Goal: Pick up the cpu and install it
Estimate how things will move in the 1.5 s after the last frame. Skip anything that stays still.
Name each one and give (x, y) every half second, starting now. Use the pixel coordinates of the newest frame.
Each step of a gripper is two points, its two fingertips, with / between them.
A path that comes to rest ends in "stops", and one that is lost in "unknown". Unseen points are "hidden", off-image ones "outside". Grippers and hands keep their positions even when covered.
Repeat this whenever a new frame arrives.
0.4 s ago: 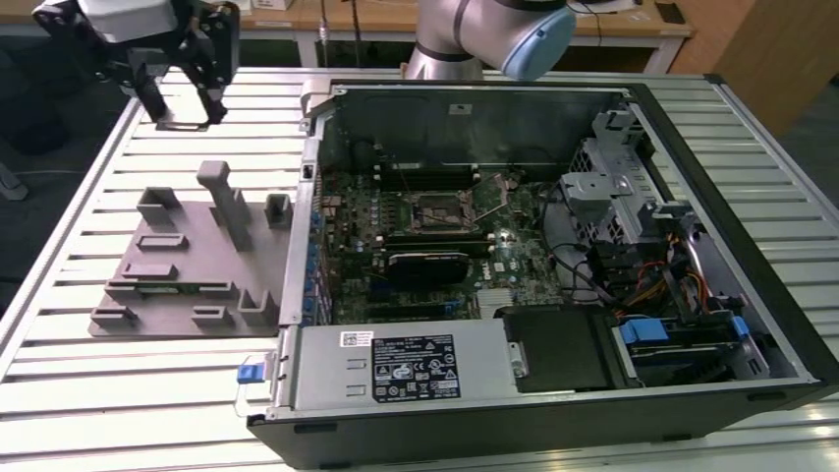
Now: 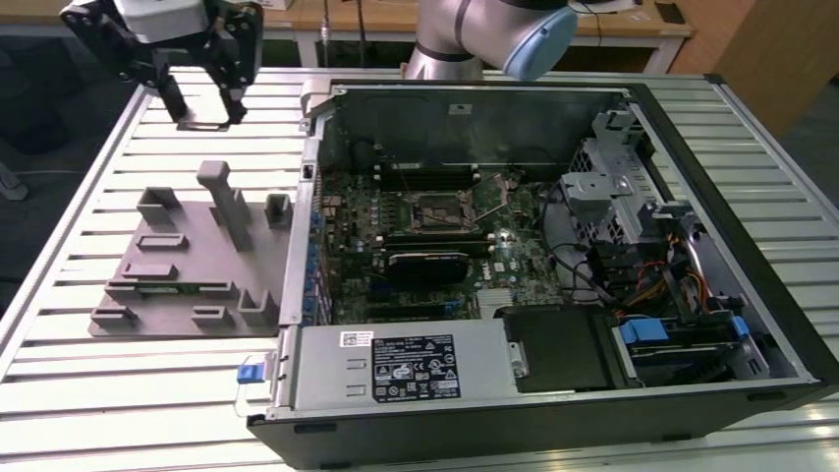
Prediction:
silver square CPU: (206, 111) (241, 111) (273, 111) (302, 110)
gripper: (243, 131)/(195, 129) (267, 131)/(219, 129) (308, 131)/(261, 129) (331, 131)/(284, 129)

